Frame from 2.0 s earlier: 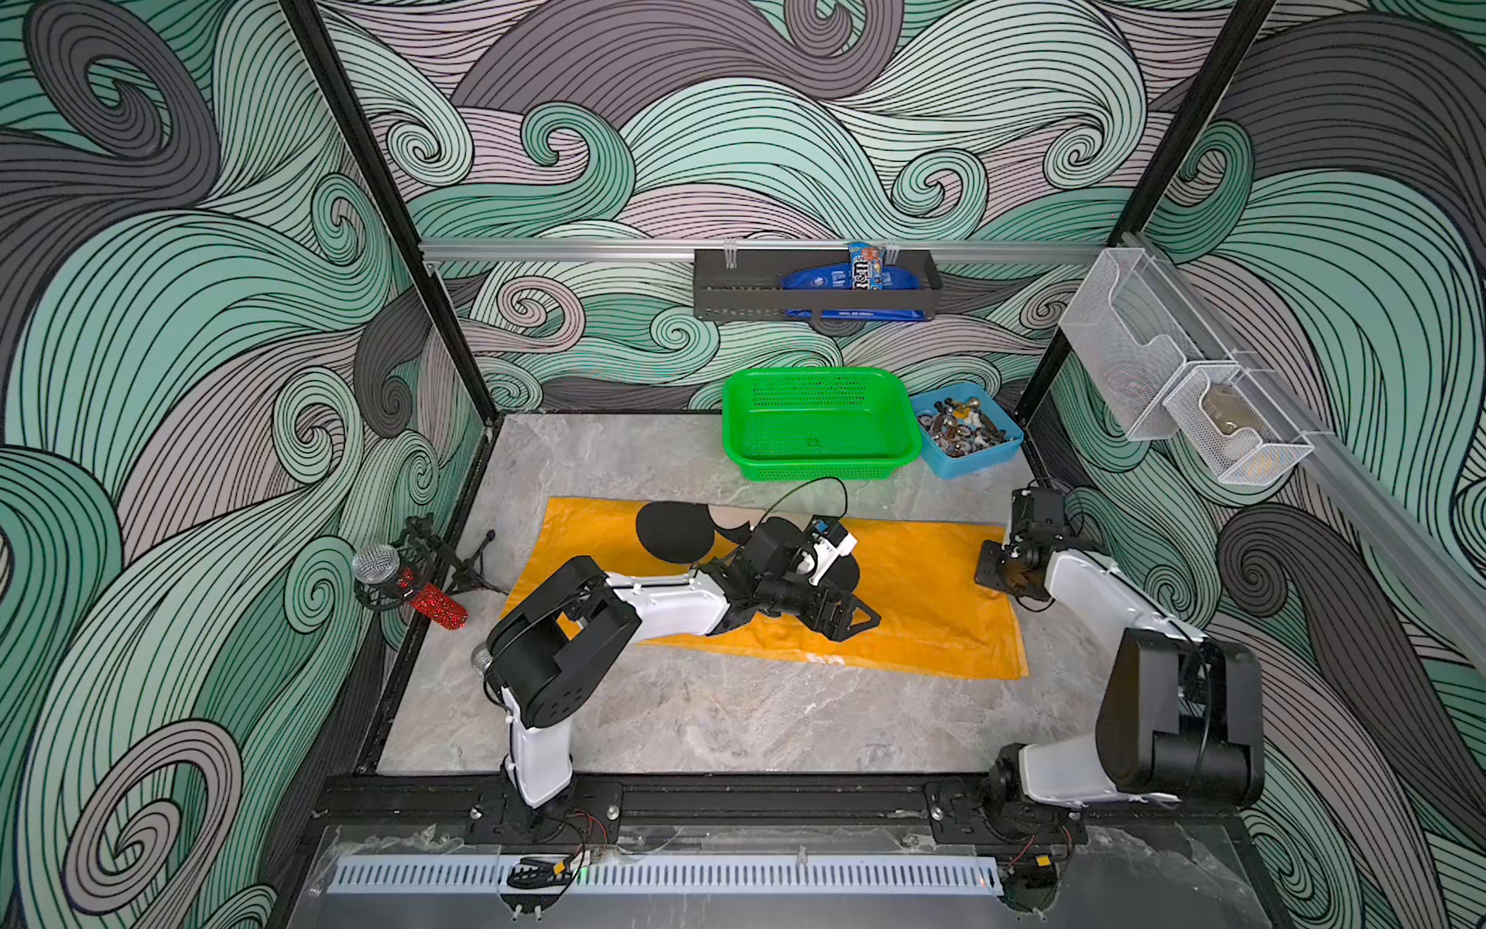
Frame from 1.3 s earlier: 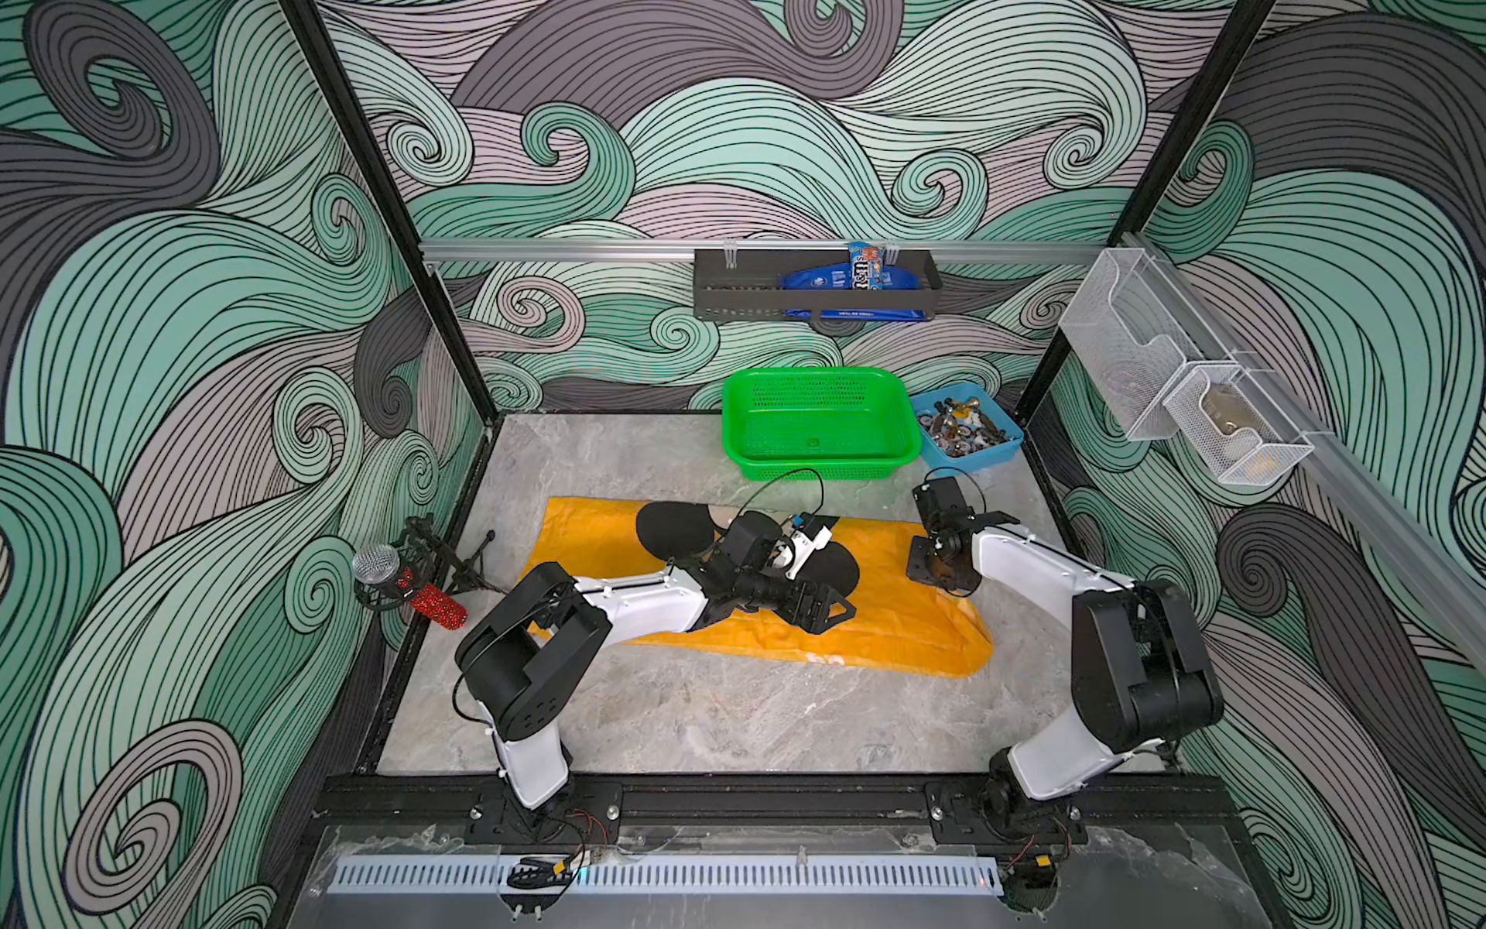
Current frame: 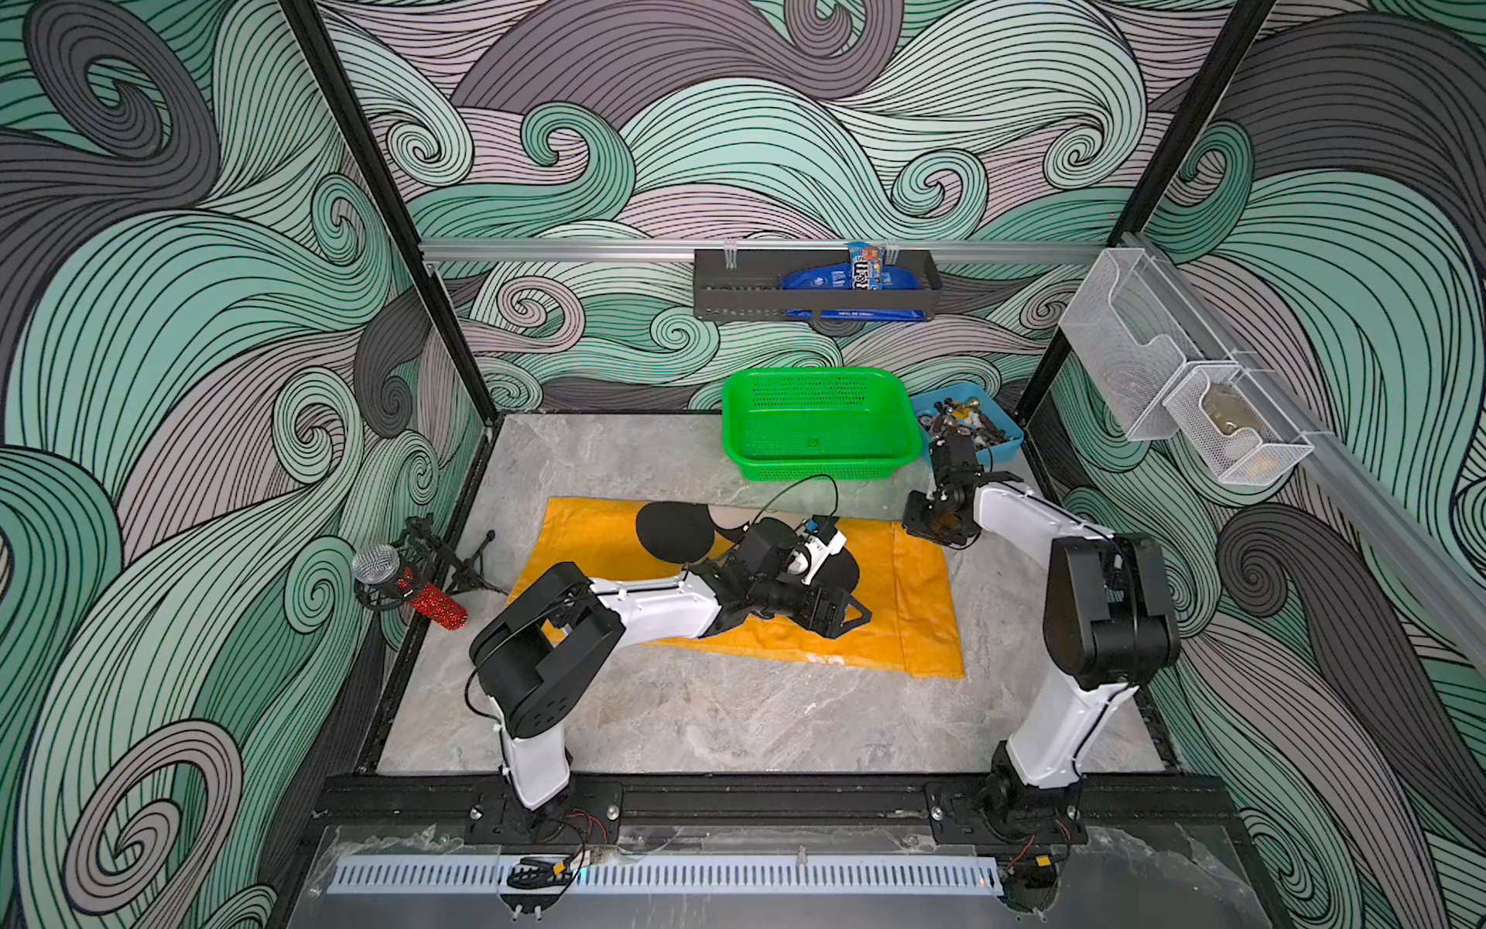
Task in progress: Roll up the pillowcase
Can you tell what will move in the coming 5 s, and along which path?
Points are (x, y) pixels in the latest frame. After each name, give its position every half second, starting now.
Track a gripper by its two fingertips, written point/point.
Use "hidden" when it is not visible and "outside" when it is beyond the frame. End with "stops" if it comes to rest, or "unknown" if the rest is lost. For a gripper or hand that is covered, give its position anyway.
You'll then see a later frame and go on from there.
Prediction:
orange printed pillowcase: (738, 581) (738, 581) (738, 581) (738, 581) (738, 581) (758, 578) (769, 576) (747, 576) stops
robot's left gripper: (834, 599)/(869, 618) (843, 605)/(879, 625) (862, 592)/(897, 609) (860, 592)/(897, 610) (857, 593)/(893, 611) (853, 596)/(889, 613) (848, 602)/(885, 619) (841, 604)/(878, 621) (828, 614)/(865, 632) (829, 614)/(865, 631) (881, 601)/(916, 621)
robot's right gripper: (911, 527)/(925, 531) (904, 522)/(917, 526) (949, 526)/(980, 538) (931, 582)/(956, 592) (943, 586)/(946, 588) (981, 587)/(984, 589) (952, 564)/(958, 566) (903, 559)/(910, 561) (879, 567)/(883, 569) (869, 549)/(883, 553) (897, 510)/(907, 514)

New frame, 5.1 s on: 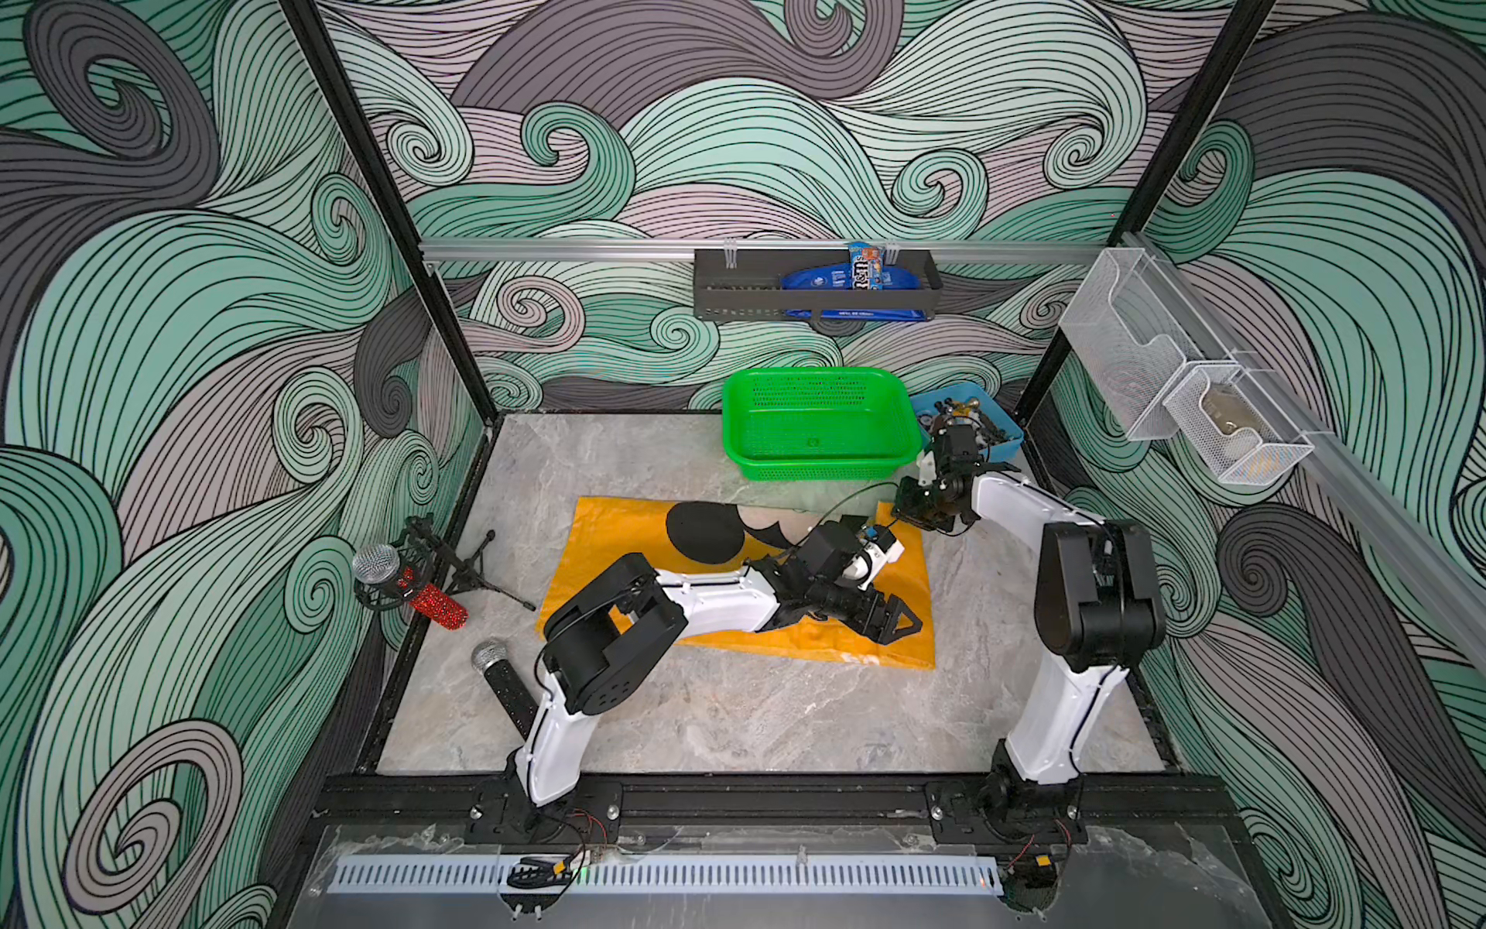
orange printed pillowcase: (743, 576) (743, 576) (743, 576) (743, 576) (743, 576) (755, 575) (779, 574) (771, 572) (759, 573) stops
robot's left gripper: (885, 606)/(919, 626) (877, 629)/(911, 648) (879, 627)/(913, 647) (867, 589)/(904, 612) (824, 580)/(861, 599) (817, 581)/(853, 598) (816, 582)/(853, 600) (811, 589)/(848, 607) (808, 593)/(844, 611) (823, 599)/(859, 613) (871, 615)/(905, 631)
robot's right gripper: (893, 512)/(903, 516) (882, 522)/(891, 526) (916, 507)/(940, 517) (915, 573)/(939, 585) (909, 582)/(918, 587) (941, 581)/(943, 582) (939, 557)/(948, 560) (893, 550)/(899, 552) (851, 562)/(856, 563) (854, 539)/(865, 543) (867, 516)/(876, 520)

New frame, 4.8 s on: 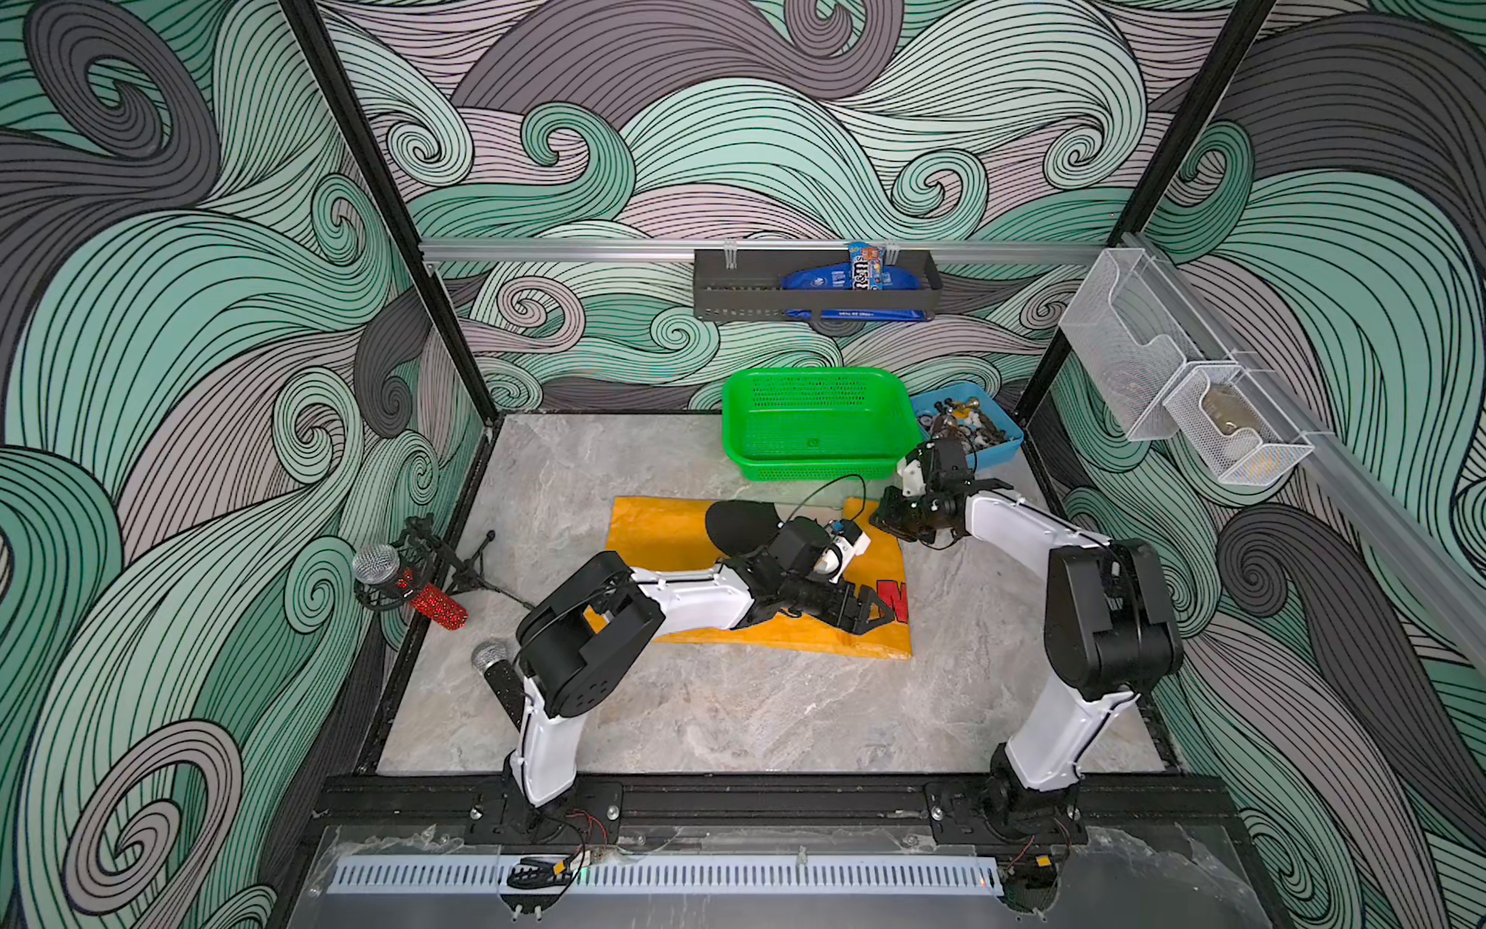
orange printed pillowcase: (750, 574) (750, 574) (750, 574) (750, 574) (750, 574) (767, 575) (781, 574) (776, 571) (762, 573) stops
robot's left gripper: (857, 604)/(892, 618) (864, 627)/(898, 643) (862, 622)/(898, 641) (849, 573)/(887, 592) (794, 564)/(833, 577) (781, 566)/(820, 579) (782, 567)/(820, 580) (780, 570)/(819, 582) (775, 579)/(813, 592) (776, 585)/(814, 597) (843, 595)/(880, 611)
robot's right gripper: (870, 520)/(879, 524) (870, 522)/(879, 526) (878, 507)/(896, 515) (894, 576)/(921, 586) (887, 576)/(903, 582) (900, 579)/(902, 580) (929, 570)/(937, 573) (889, 557)/(897, 559) (839, 560)/(846, 561) (822, 553)/(833, 554) (850, 522)/(858, 525)

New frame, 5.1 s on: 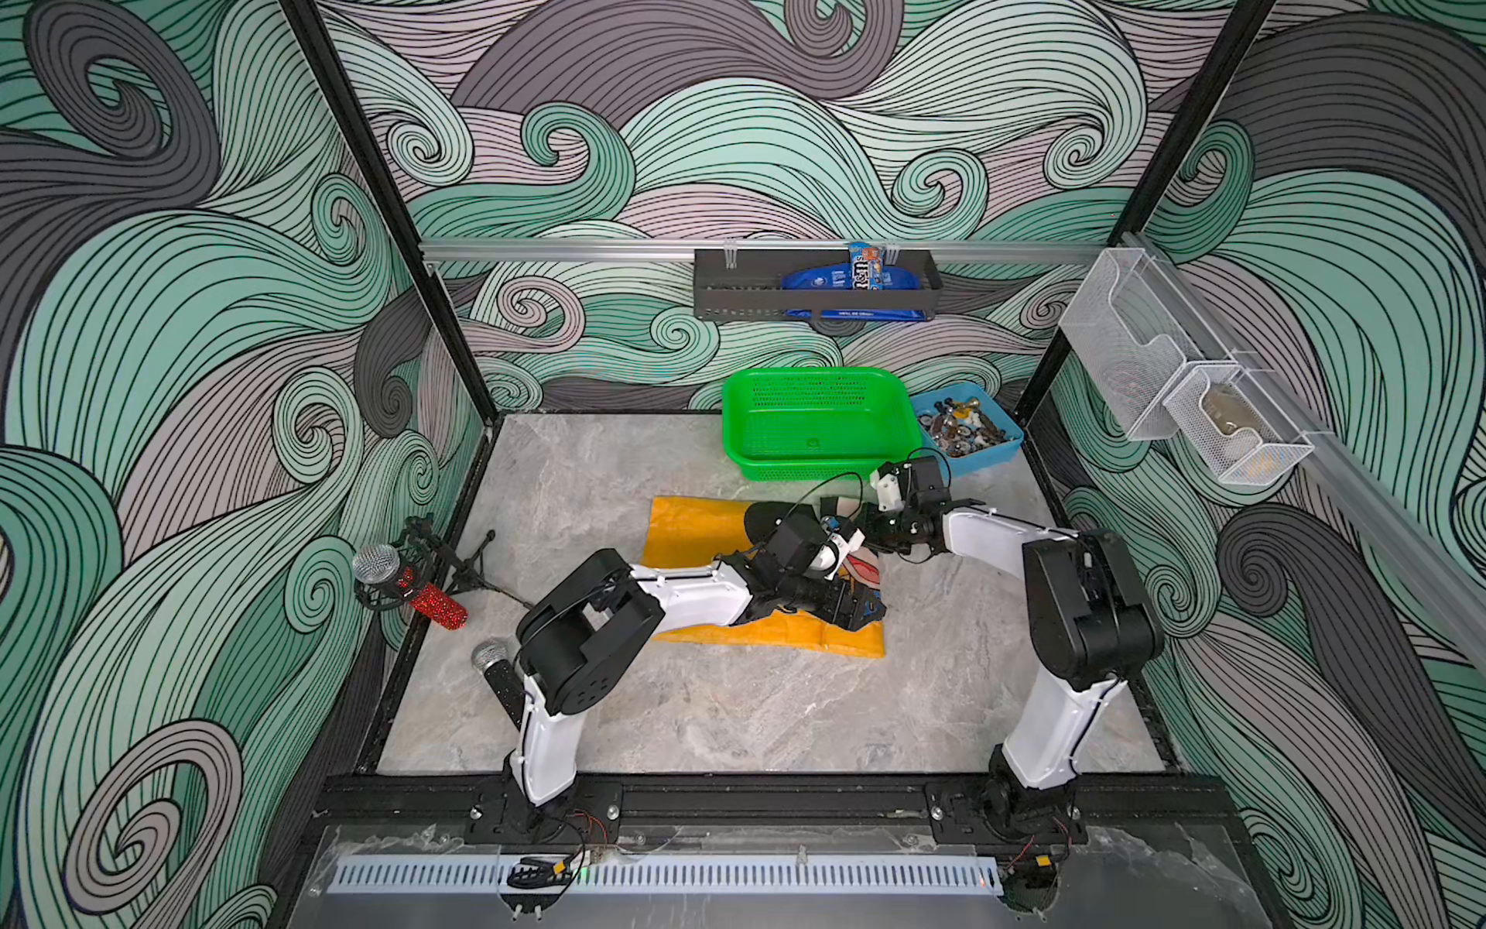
orange printed pillowcase: (759, 574) (759, 574) (759, 574) (759, 574) (759, 574) (795, 576) (807, 572) (791, 569) stops
robot's left gripper: (848, 597)/(884, 613) (847, 613)/(883, 637) (844, 583)/(883, 609) (787, 549)/(828, 568) (752, 550)/(793, 565) (752, 551)/(793, 565) (754, 554)/(794, 569) (753, 559)/(793, 574) (753, 562)/(792, 576) (804, 577)/(841, 594) (834, 601)/(869, 621)
robot's right gripper: (846, 532)/(854, 535) (852, 531)/(863, 535) (879, 559)/(900, 567) (862, 564)/(882, 572) (866, 572)/(871, 574) (905, 579)/(907, 580) (902, 561)/(912, 563) (858, 549)/(873, 552) (812, 547)/(827, 548) (868, 524)/(881, 528) (842, 523)/(851, 527)

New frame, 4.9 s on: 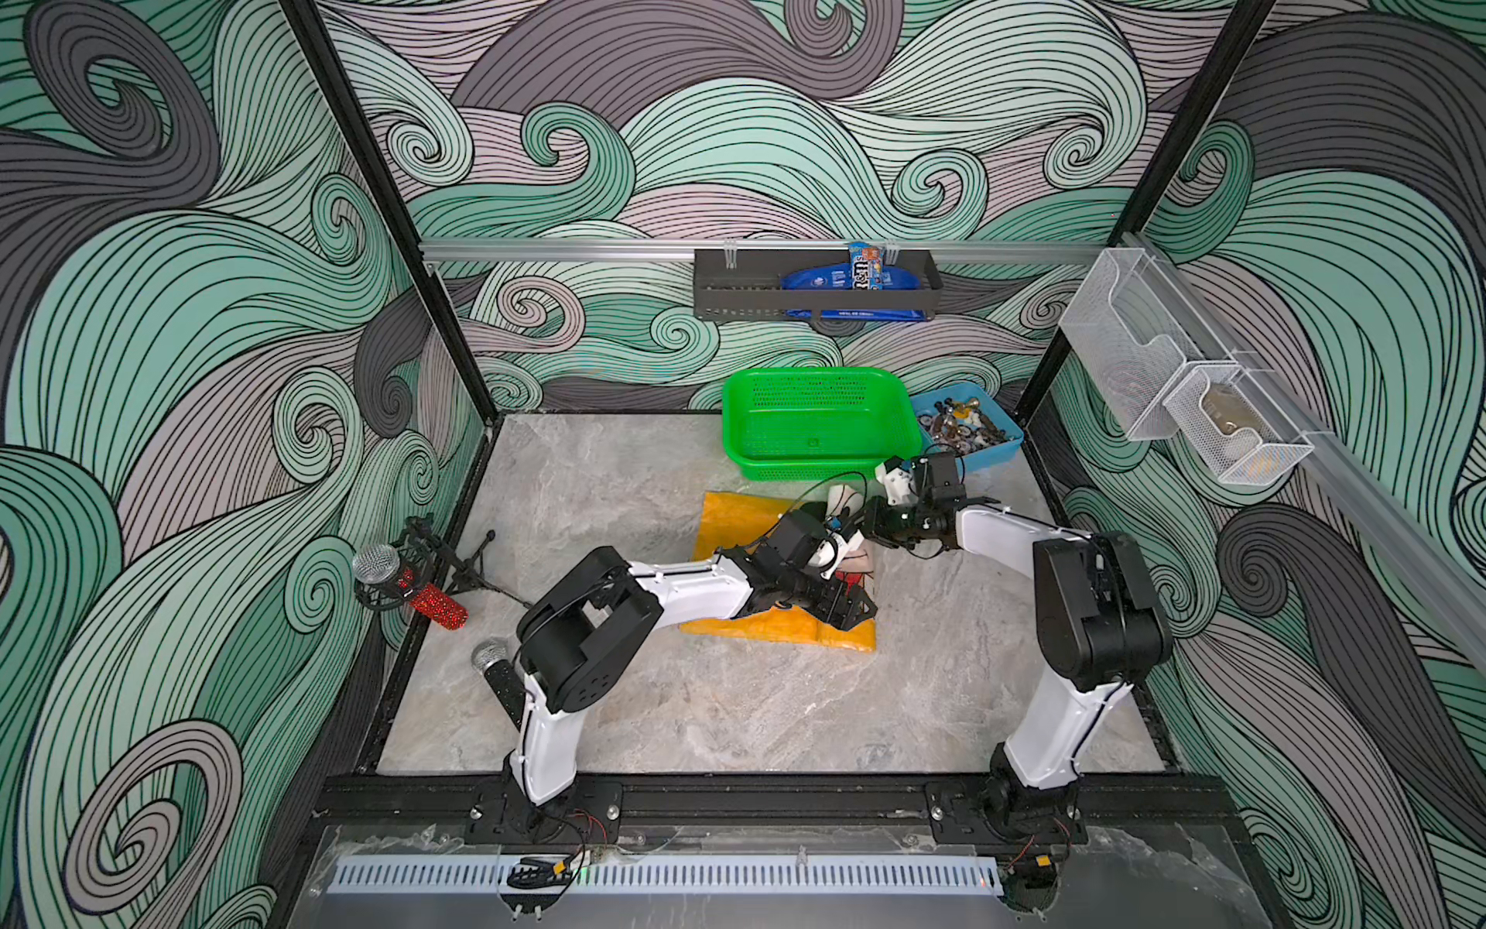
robot's left gripper: (840, 592)/(875, 612) (827, 605)/(861, 628) (826, 606)/(860, 630) (821, 612)/(854, 635) (808, 614)/(843, 637) (789, 571)/(825, 587) (773, 562)/(810, 576) (766, 568)/(803, 581) (762, 568)/(800, 580) (759, 572)/(796, 584) (748, 566)/(786, 578)
robot's right gripper: (846, 524)/(856, 528) (837, 538)/(846, 543) (829, 523)/(836, 528) (812, 515)/(819, 520) (818, 500)/(830, 507) (852, 562)/(873, 573) (836, 574)/(852, 584) (844, 573)/(846, 574) (880, 568)/(884, 569) (851, 549)/(867, 553) (801, 535)/(817, 537)

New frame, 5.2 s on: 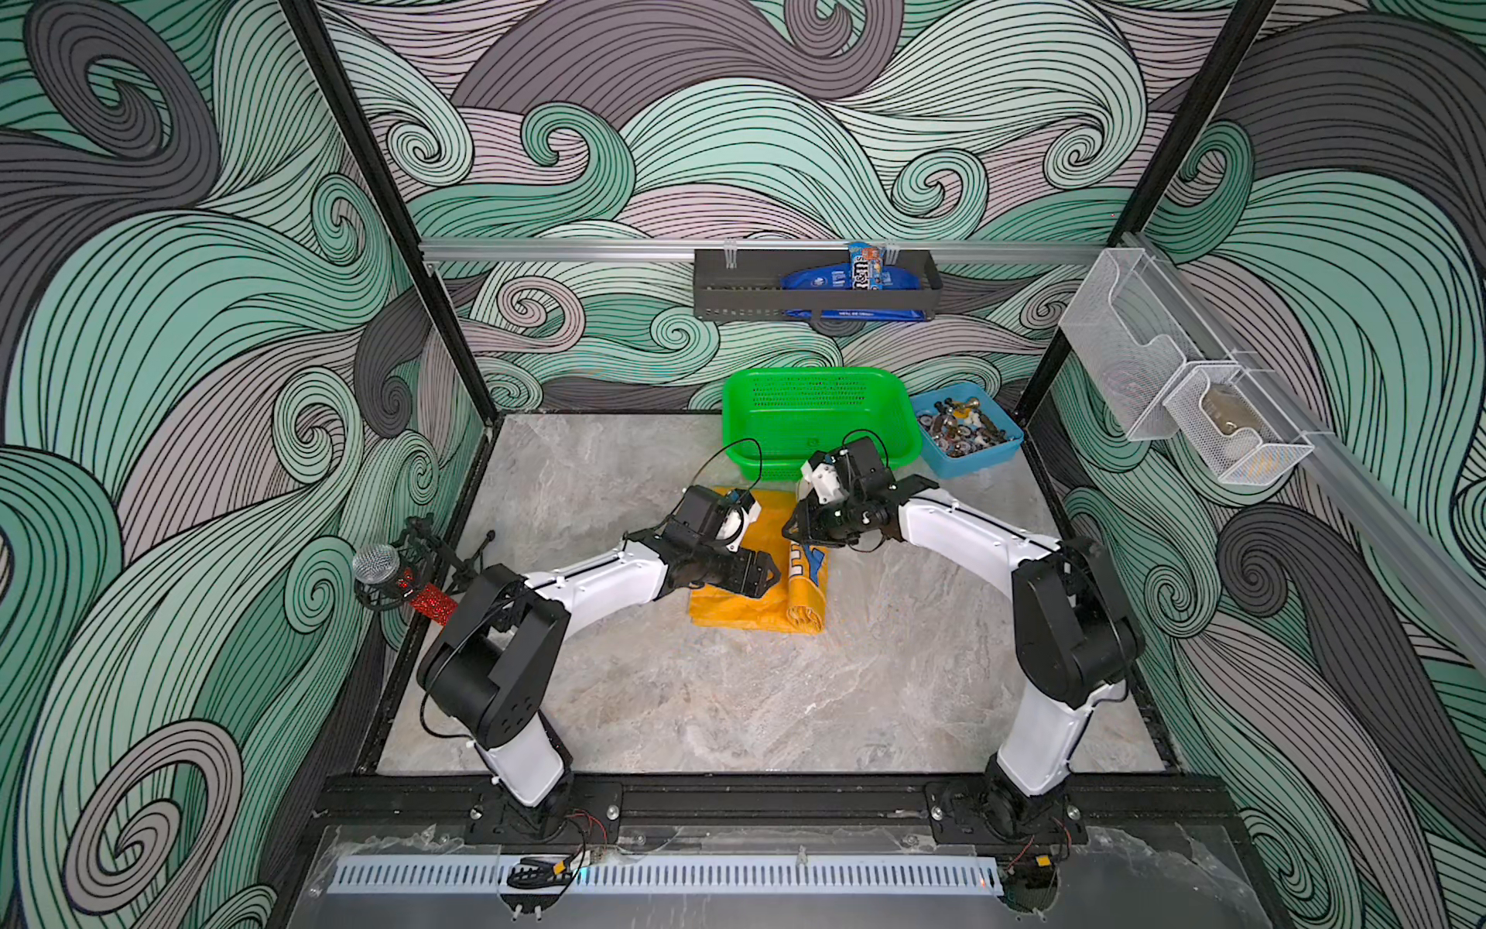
orange printed pillowcase: (762, 557) (760, 556) (759, 555) (760, 562) (762, 574) (763, 586) stops
robot's left gripper: (739, 566)/(778, 577) (732, 577)/(770, 587) (765, 566)/(801, 578) (751, 580)/(783, 593) (736, 604)/(768, 617) (759, 644)/(791, 656) (787, 615)/(817, 630) (783, 639)/(810, 656) (781, 644)/(807, 661) (788, 630)/(816, 646) (763, 553)/(795, 563)
robot's right gripper: (783, 533)/(799, 535) (768, 528)/(784, 529) (802, 509)/(814, 511) (781, 512)/(792, 514) (770, 534)/(781, 535) (782, 559)/(794, 561) (766, 522)/(774, 523) (769, 520)/(778, 521) (772, 511)/(780, 512) (777, 512)/(788, 512) (810, 544)/(833, 547)

